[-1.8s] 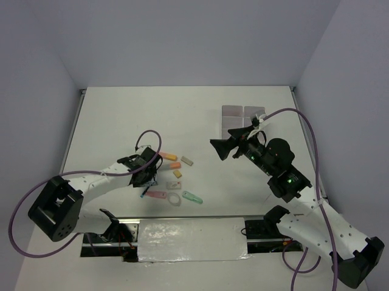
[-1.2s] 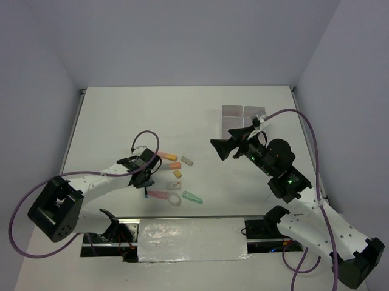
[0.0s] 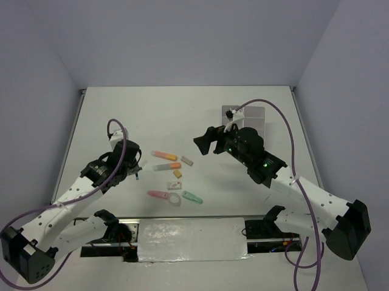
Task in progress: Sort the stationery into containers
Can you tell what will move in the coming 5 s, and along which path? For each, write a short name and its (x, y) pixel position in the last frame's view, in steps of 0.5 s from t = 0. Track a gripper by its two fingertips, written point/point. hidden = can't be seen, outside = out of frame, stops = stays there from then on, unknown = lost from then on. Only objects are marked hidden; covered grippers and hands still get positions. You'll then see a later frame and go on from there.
blue pen: (135, 168) (95, 148) (94, 151) (99, 156) (98, 156) (98, 156) (97, 156) (97, 156) (98, 156) (99, 156) (142, 157)
clear pen cap: (143, 164) (143, 164) hidden hidden hidden hidden hidden hidden hidden hidden (185, 124)
robot's left gripper: (133, 164)/(135, 163) (97, 145)/(99, 144) (94, 155)/(97, 154) (98, 156)/(100, 155) (97, 156)/(100, 155) (97, 156)/(100, 155) (97, 156)/(100, 155) (96, 156)/(99, 155) (96, 156)/(99, 155) (97, 156)/(100, 155) (146, 152)/(148, 153)
robot's right gripper: (195, 139)/(212, 133) (147, 142)/(167, 141) (132, 156)/(148, 158) (134, 160)/(147, 161) (137, 162)/(147, 163) (142, 161)/(148, 161) (143, 162)/(148, 162) (143, 165)/(149, 163) (145, 164)/(147, 163) (147, 165)/(149, 164) (192, 116)/(194, 116)

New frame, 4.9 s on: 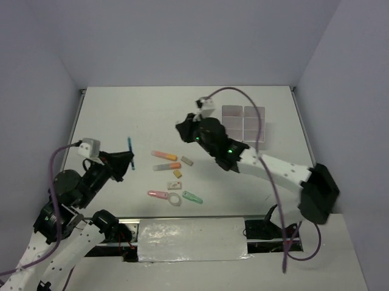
blue pen: (131, 153) (196, 173) (202, 169) (200, 166) (199, 165) (199, 165) (199, 165) (198, 164) (197, 163) (196, 161) (195, 160)
clear pen cap: (178, 124) (218, 123) (219, 132) (210, 136) (205, 137) (205, 138) (205, 138) (204, 138) (202, 139) (201, 140) (198, 141)
robot's left gripper: (130, 152)/(133, 153) (194, 169)/(195, 171) (202, 168)/(202, 170) (200, 164)/(201, 166) (200, 164)/(200, 166) (199, 163)/(200, 165) (199, 164)/(199, 166) (198, 163)/(198, 165) (197, 162)/(198, 163) (197, 160)/(198, 162) (195, 159)/(196, 160)
robot's right gripper: (176, 126)/(179, 125) (218, 122)/(219, 122) (221, 128)/(222, 128) (209, 135)/(210, 135) (206, 136)/(207, 135) (205, 138)/(205, 137) (205, 137)/(206, 136) (204, 138)/(205, 137) (201, 139)/(202, 138) (200, 140)/(201, 139) (198, 141)/(198, 140)

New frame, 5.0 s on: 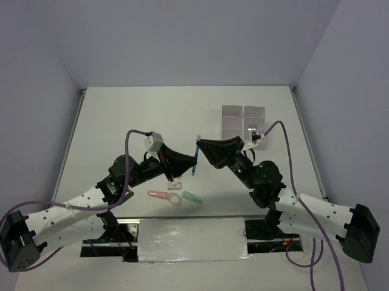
blue pen: (195, 160) (194, 160) (192, 161) (190, 161) (190, 162) (190, 162) (189, 162) (189, 162) (188, 160) (185, 149) (189, 152)
clear pen cap: (198, 141) (196, 142) (193, 143) (191, 144) (191, 147) (191, 148) (191, 149) (191, 150) (189, 147) (183, 134) (190, 139)
robot's left gripper: (195, 159)/(196, 160) (193, 158)/(194, 160) (192, 158)/(193, 160) (189, 159)/(191, 160) (189, 160)/(190, 161) (189, 161)/(190, 162) (189, 161)/(190, 163) (188, 161)/(189, 163) (187, 161)/(188, 162) (184, 148)/(185, 150) (190, 154)/(191, 156)
robot's right gripper: (198, 141)/(198, 140) (195, 141)/(196, 140) (191, 143)/(193, 142) (190, 145)/(191, 143) (190, 147)/(191, 145) (190, 149)/(191, 147) (189, 149)/(190, 148) (191, 151)/(192, 149) (189, 150)/(190, 149) (181, 169)/(190, 153) (185, 154)/(194, 141)

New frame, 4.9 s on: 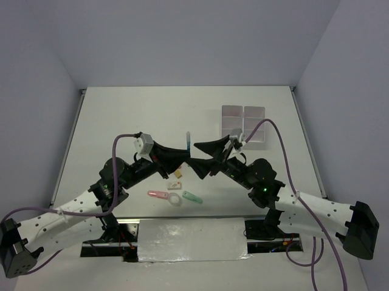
blue pen: (188, 152) (193, 157) (210, 132) (229, 108) (229, 101) (232, 101) hidden hidden hidden (236, 114) (236, 114)
clear pen cap: (188, 138) (196, 144) (212, 120) (229, 97) (229, 91) (231, 91) hidden hidden hidden (238, 113) (238, 113)
robot's left gripper: (188, 152)/(189, 154) (192, 157)/(193, 159) (177, 142)/(192, 155) (164, 148)/(181, 158) (169, 151)/(186, 162) (169, 149)/(186, 160) (167, 148)/(184, 159) (147, 146)/(168, 146) (114, 145)/(138, 141) (115, 152)/(139, 152) (119, 151)/(141, 152)
robot's right gripper: (185, 157)/(194, 143) (188, 151)/(189, 149) (206, 124)/(207, 124) (225, 100)/(226, 100) (225, 94)/(226, 93) (228, 95)/(229, 94) (225, 98)/(235, 93) (216, 86)/(235, 77) (181, 139)/(194, 128) (186, 162)/(193, 153) (187, 165)/(190, 160)

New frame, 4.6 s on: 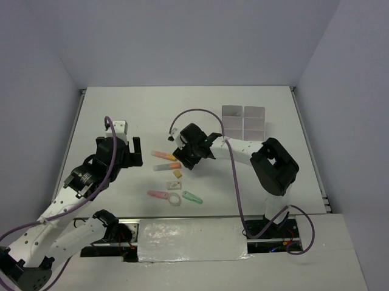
grey eraser: hidden hidden (187, 159) hidden hidden hidden hidden hidden hidden (232, 126) (232, 126)
robot's left gripper: (117, 151)/(140, 152) (119, 151)/(142, 152) (120, 151)/(142, 152) (120, 150)/(143, 152) (122, 150)/(144, 152) (122, 149)/(144, 151) (123, 149)/(145, 152) (123, 149)/(145, 152) (101, 152)/(125, 148) (96, 152)/(119, 146) (98, 151)/(122, 145)
robot's right gripper: (185, 166)/(192, 156) (187, 164)/(188, 161) (192, 153)/(194, 151) (223, 122)/(225, 119) (234, 121)/(237, 119) (233, 123)/(236, 121) (232, 125)/(237, 121) (229, 126)/(235, 121) (189, 139)/(202, 130) (168, 169)/(183, 157) (168, 173)/(180, 165)

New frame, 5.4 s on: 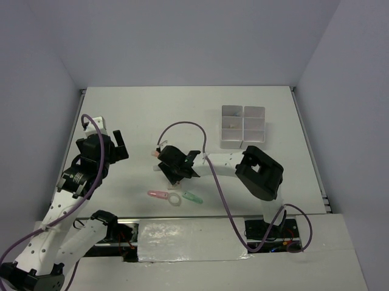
highlighter with yellow-orange cap: (164, 156) (164, 156) (164, 156) (164, 156) (164, 156) (164, 156) (164, 156) (164, 156) (164, 156) (169, 153) (191, 135)
robot's right gripper: (171, 179)/(180, 172) (175, 175)/(179, 173) (208, 130)/(212, 129) (233, 121)/(237, 121) (230, 123)/(241, 121) (206, 123)/(224, 117) (167, 157)/(179, 143) (160, 162)/(167, 150) (163, 160)/(166, 153) (168, 156)/(170, 152) (188, 138)/(191, 134)

